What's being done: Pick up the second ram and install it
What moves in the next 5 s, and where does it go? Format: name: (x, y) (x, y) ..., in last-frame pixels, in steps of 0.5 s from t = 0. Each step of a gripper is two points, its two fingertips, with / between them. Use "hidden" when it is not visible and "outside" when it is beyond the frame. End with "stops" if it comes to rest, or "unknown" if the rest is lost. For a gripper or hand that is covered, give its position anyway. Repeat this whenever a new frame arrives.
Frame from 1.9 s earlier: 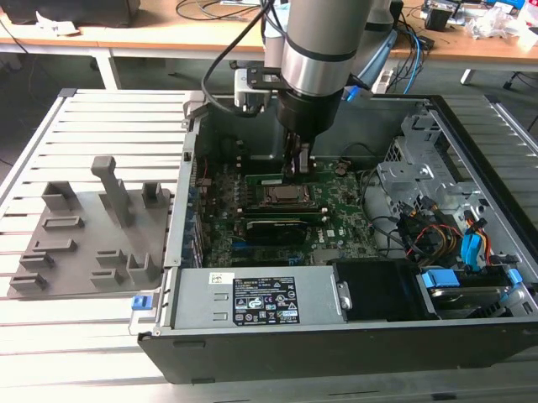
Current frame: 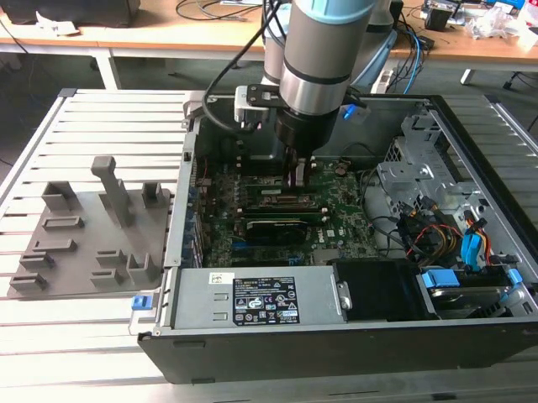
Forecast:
green RAM stick: (285, 191) (285, 195) (284, 200) (284, 204) stops
gripper: (286, 197)/(286, 199) (286, 200)/(286, 202) (286, 206)/(286, 208) (285, 210)/(285, 212) stops

